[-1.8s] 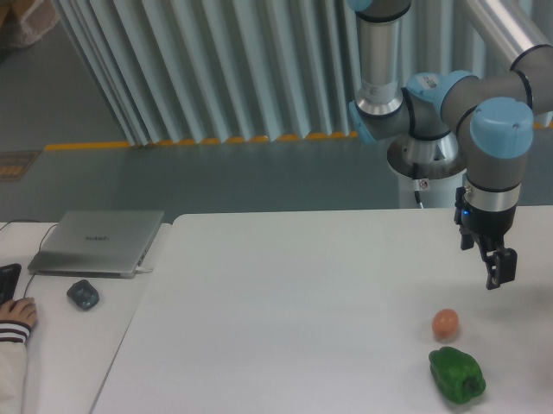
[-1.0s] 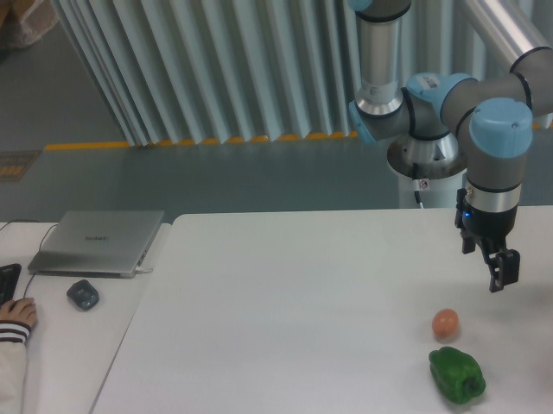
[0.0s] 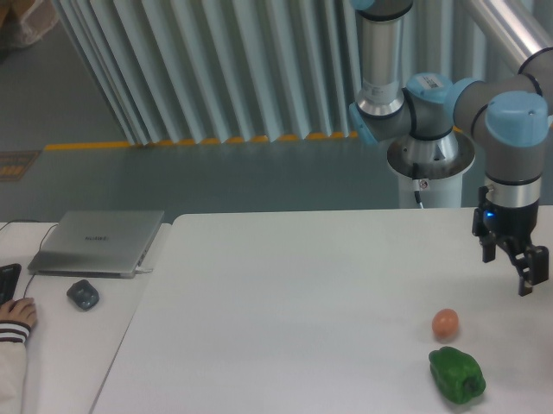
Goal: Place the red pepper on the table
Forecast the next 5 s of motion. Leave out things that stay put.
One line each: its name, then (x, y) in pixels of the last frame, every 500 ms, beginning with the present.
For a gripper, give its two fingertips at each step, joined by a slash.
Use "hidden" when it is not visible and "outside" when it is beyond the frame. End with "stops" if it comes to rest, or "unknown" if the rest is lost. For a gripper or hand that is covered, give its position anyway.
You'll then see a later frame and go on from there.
gripper: (524, 294)/(489, 263) (548, 288)/(509, 259) outside/(537, 256) outside/(535, 255) outside/(551, 252) outside outside outside outside outside outside

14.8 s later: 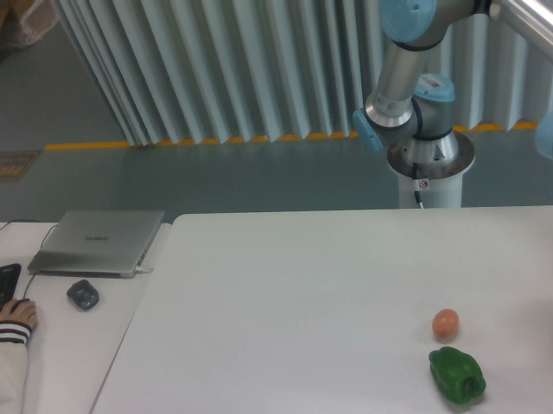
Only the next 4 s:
red pepper: hidden hidden (473, 312) (443, 315) (404, 319) (380, 324) (384, 331) (387, 335) (389, 335)
gripper: outside outside (510, 325)/(491, 309) (444, 324)/(430, 307) (398, 328)/(383, 312) (386, 337)/(371, 322) (395, 343)/(366, 315) (405, 344)/(375, 316) (434, 328)/(416, 293)

